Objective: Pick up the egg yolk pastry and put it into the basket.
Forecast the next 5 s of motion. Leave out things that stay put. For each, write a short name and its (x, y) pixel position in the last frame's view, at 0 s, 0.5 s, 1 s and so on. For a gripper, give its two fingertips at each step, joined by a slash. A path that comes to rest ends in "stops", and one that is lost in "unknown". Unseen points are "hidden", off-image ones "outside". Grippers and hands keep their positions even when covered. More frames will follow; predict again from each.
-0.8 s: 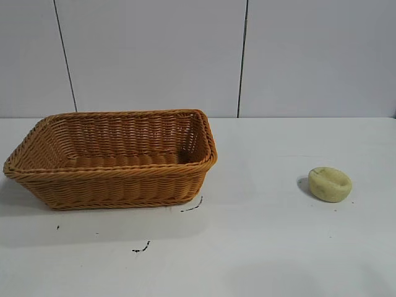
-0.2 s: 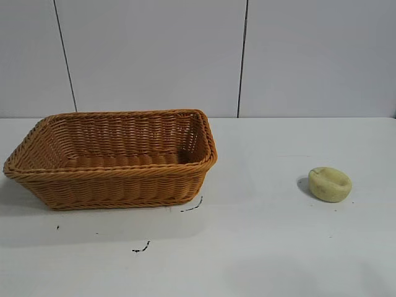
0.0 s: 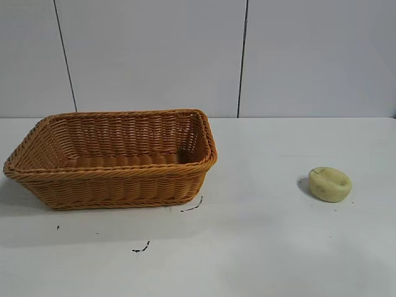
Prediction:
round yellow egg yolk pastry: (330, 184) (330, 184) (330, 184) (330, 184) (333, 179) (335, 128) (284, 60) (178, 88) (130, 150) (128, 163) (128, 163)
robot's right gripper: outside outside (344, 148)/(382, 147) (320, 190)/(354, 189) (327, 198)/(340, 198) (338, 127)/(346, 127) (289, 67)/(296, 67) (141, 100)/(148, 99) (113, 151)/(140, 145) (173, 75)/(205, 70) (303, 69)/(337, 69)

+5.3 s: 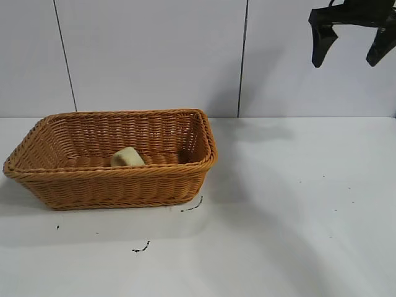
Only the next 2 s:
robot's right gripper: (326, 70)/(361, 71) outside outside outside outside

